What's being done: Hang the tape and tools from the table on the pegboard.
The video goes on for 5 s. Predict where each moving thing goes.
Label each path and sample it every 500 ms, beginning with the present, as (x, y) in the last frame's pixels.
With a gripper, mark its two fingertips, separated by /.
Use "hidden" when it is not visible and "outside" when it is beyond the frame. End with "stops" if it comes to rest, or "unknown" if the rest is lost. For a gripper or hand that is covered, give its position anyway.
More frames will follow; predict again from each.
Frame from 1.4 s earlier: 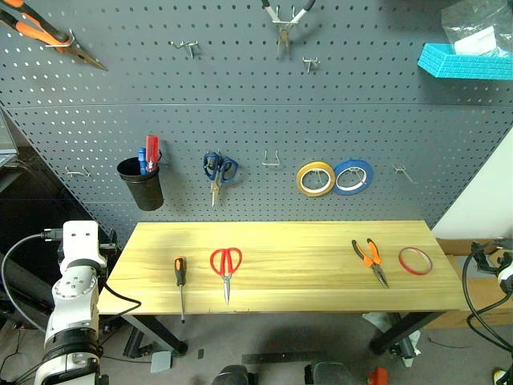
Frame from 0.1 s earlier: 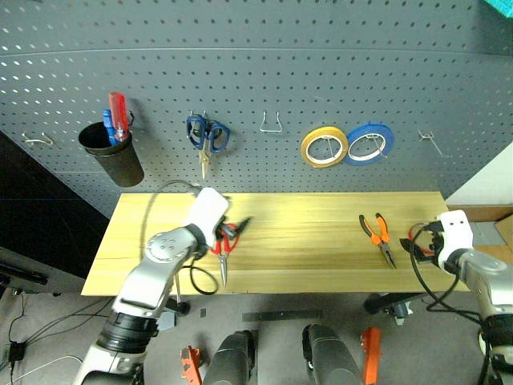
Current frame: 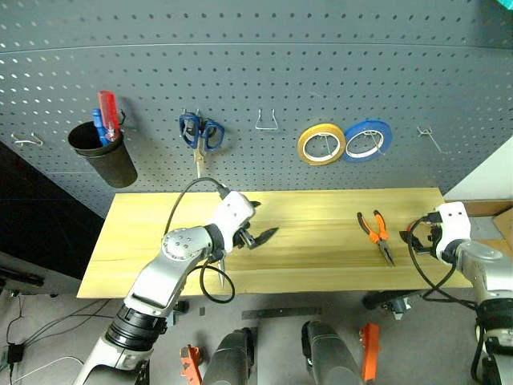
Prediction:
red tape roll: (422, 236) (425, 234) (427, 232) (442, 198) (443, 139) (422, 130) (414, 128) (412, 127) (411, 127) (409, 125) (417, 128)
orange-handled pliers: (377, 235) (378, 233) (379, 230) (374, 225) (374, 224) (373, 224) (370, 222) (368, 220) (369, 218) (311, 163) (258, 69)
red scissors: (220, 250) (221, 247) (221, 244) (216, 244) (215, 244) (214, 244) (213, 244) (211, 245) (211, 245) (209, 242) (212, 238)
left gripper: (261, 204)/(279, 228) (283, 206)/(298, 235) (305, 208)/(317, 241) (329, 199)/(341, 237) (338, 181)/(352, 217) (324, 177)/(337, 212) (294, 193)/(302, 225) (286, 199)/(294, 231) (275, 193)/(286, 222) (231, 185)/(251, 208) (201, 164)/(229, 183)
right gripper: (422, 222)/(399, 232) (423, 227)/(407, 234) (425, 232)/(414, 237) (429, 208)/(423, 210) (426, 151)/(419, 153) (412, 174)/(387, 178) (386, 198)/(359, 213) (379, 210)/(355, 217) (373, 216)/(361, 218) (318, 171)/(309, 174) (266, 85)/(258, 88)

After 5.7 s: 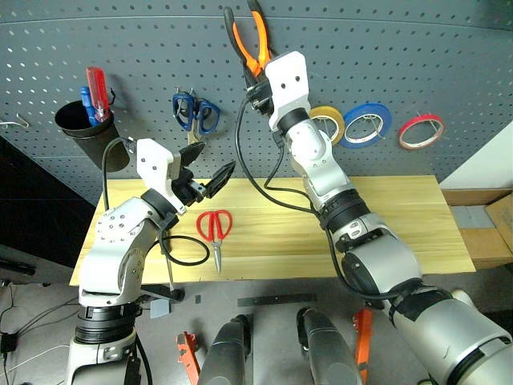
red tape roll: (422, 132) (425, 133) (423, 134) (422, 137) (419, 135) (417, 137) (417, 138) (417, 138) (417, 138) (414, 136) (410, 136)
orange-handled pliers: (253, 55) (247, 50) (262, 75) (271, 97) (267, 97) (267, 99) (267, 100) (267, 100) (265, 99) (264, 99) (261, 99)
red scissors: (215, 236) (217, 235) (217, 235) (219, 236) (217, 237) (217, 237) (213, 220) (199, 186) (192, 136) (190, 140) (192, 133)
left gripper: (205, 143)/(236, 161) (202, 137)/(232, 156) (208, 139)/(238, 157) (212, 148)/(241, 164) (206, 186)/(232, 196) (200, 226)/(221, 230) (203, 230)/(209, 230) (190, 204)/(196, 204) (183, 157)/(189, 159) (181, 177)/(209, 185) (143, 231)/(167, 229)
right gripper: (261, 73)/(253, 76) (254, 68)/(246, 71) (269, 94)/(261, 97) (289, 133)/(263, 147) (281, 163)/(256, 184) (275, 181)/(248, 213) (274, 180)/(247, 217) (274, 160)/(250, 201) (275, 142)/(249, 182) (277, 140)/(251, 180) (250, 201)/(226, 234)

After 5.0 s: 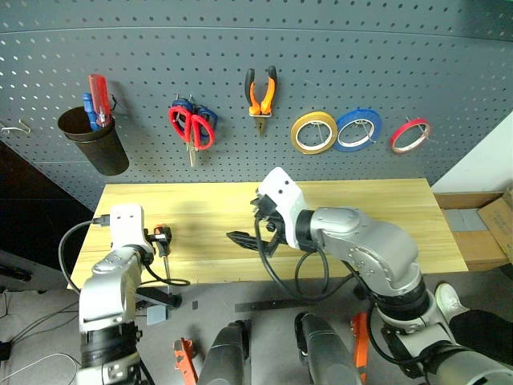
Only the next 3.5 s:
red tape roll: (410, 136) (411, 135) (412, 135) (412, 135) (410, 135) (408, 136) (402, 143) (396, 152)
orange-handled pliers: (261, 99) (261, 99) (261, 99) (260, 99) (259, 99) (258, 100) (259, 109) (261, 122)
red scissors: (192, 133) (192, 133) (191, 133) (190, 132) (187, 132) (185, 133) (190, 140) (198, 150)
black and orange screwdriver: (164, 255) (154, 229) (141, 197) (118, 155) (56, 74) (48, 70) (95, 121) (123, 137)
left gripper: (143, 231)/(167, 229) (140, 210)/(158, 209) (134, 186)/(148, 185) (117, 149)/(126, 149) (51, 62)/(61, 61) (19, 42)/(50, 39) (78, 85)/(132, 86) (178, 131)/(227, 140)
right gripper: (250, 201)/(226, 234) (241, 189)/(216, 225) (234, 174)/(210, 214) (227, 158)/(204, 202) (225, 139)/(200, 182) (220, 128)/(196, 171) (246, 140)/(222, 178) (289, 160)/(263, 192)

